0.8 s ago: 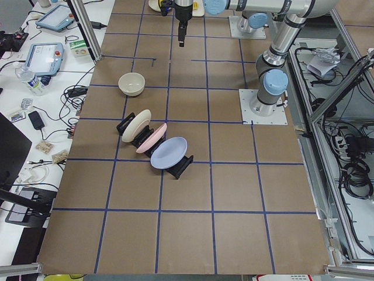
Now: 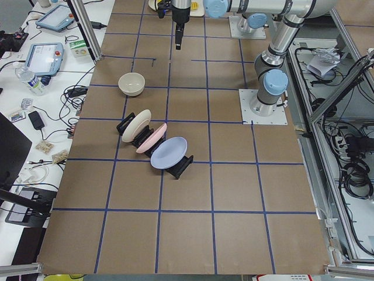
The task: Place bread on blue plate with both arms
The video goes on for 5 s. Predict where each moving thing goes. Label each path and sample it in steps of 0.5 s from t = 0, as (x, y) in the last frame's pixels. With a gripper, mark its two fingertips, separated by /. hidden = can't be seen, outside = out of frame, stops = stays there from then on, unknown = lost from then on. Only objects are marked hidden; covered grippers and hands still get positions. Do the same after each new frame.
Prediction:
blue plate: (169, 153) (169, 153) (169, 153) (169, 153) (169, 153) (169, 154) (170, 155) (173, 154) (192, 132) (198, 109) (185, 84)
right gripper: (178, 50)/(178, 47) (185, 79)/(188, 75) (192, 108)/(197, 103) (191, 136)/(197, 130) (188, 163)/(194, 158) (187, 165)/(191, 161) (187, 162)/(189, 160) (189, 160)/(191, 158) (202, 144)/(204, 142) (204, 124)/(206, 122) (190, 99)/(192, 97)

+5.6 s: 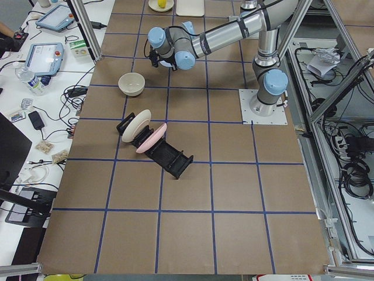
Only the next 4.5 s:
yellow ridged bread: hidden hidden (177, 16) (176, 27) (174, 47) (174, 53) (174, 57) stops
right gripper: (174, 70)/(175, 68) (172, 71)/(173, 68) (170, 71)/(171, 68) (169, 63)/(169, 59) (168, 45)/(168, 42) (170, 44)/(170, 40) (174, 45)/(174, 42) (176, 46)/(176, 44) stops
left gripper: outside outside (174, 18)/(174, 14) (173, 28)/(173, 24) (170, 49)/(170, 45) (170, 54)/(170, 49) (170, 56)/(170, 51) (171, 57)/(170, 52) outside outside

